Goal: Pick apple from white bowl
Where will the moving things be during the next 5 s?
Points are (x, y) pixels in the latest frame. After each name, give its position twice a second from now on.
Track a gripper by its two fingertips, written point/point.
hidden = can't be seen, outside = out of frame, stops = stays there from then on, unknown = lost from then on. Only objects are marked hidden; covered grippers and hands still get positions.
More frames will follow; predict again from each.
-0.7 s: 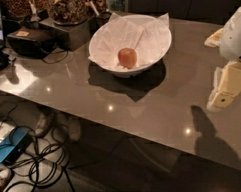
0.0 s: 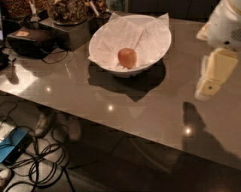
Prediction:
robot gripper: (201, 99)/(198, 37) (180, 84)/(181, 27) (163, 71)/(167, 19) (149, 60)/(156, 14) (136, 48)/(145, 8) (135, 47)/(144, 14) (135, 46)/(143, 20) (132, 46)/(139, 21) (127, 48)/(135, 24) (124, 50)/(132, 26) (122, 53)/(130, 29)

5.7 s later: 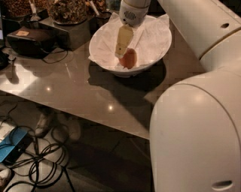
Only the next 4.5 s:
red apple: (127, 58) (127, 58) (127, 58) (127, 58) (127, 58) (127, 58) (127, 59) (127, 59) (126, 57) (124, 45)
robot gripper: (119, 57)/(127, 33) (120, 61)/(128, 37) (122, 64)/(130, 41) (121, 67)/(129, 44) (120, 69)/(128, 46) (121, 69)/(128, 51) (124, 68)/(128, 56) (124, 68)/(128, 56) (122, 67)/(127, 54) (119, 56)/(125, 42)

